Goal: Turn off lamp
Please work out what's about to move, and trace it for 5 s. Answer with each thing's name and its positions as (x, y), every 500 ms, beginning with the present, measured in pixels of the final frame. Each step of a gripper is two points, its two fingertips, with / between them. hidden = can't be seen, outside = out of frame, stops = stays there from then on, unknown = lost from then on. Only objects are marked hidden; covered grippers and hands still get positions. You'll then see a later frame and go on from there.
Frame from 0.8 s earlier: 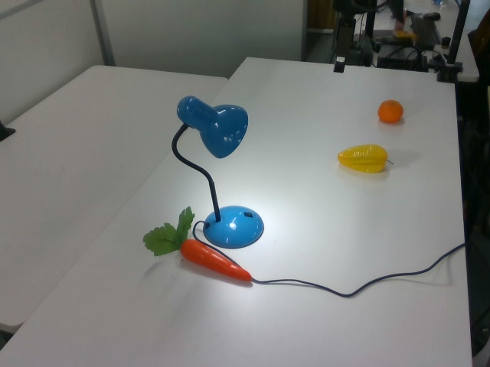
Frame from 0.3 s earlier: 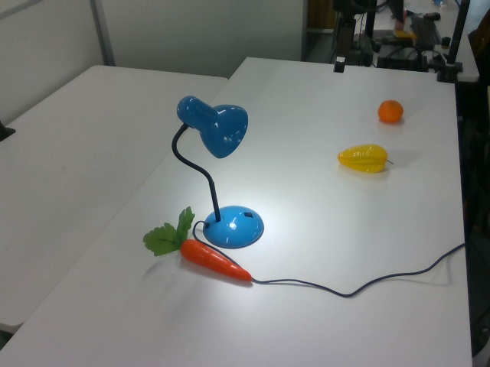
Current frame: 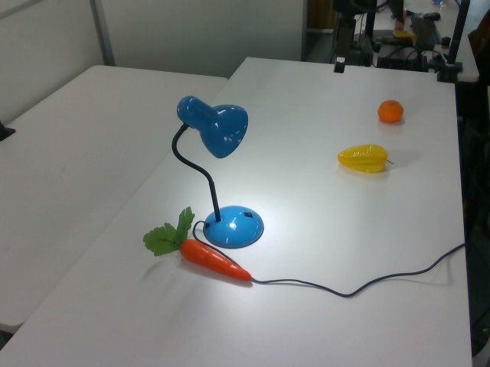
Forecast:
gripper: (341, 58)/(338, 72) (340, 62)/(338, 74) (338, 72)/(338, 77) (340, 80)/(340, 80) (336, 92)/(336, 93) (312, 119)/(312, 119) (289, 144)/(289, 144) (272, 167)/(272, 167) (260, 187)/(260, 187) (251, 205)/(251, 206) (248, 210)/(248, 210)

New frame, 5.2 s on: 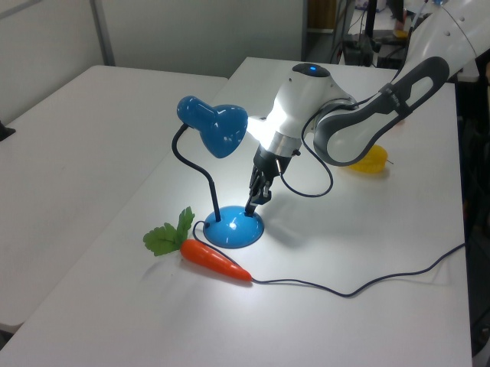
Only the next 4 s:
gripper: (249, 211)/(249, 211) (249, 211)/(249, 212) (250, 212)/(250, 212) (254, 213)/(254, 213) (275, 190)/(276, 191) (313, 143)/(317, 158) (345, 99)/(346, 118) (353, 68)/(349, 82) (346, 58)/(344, 71)

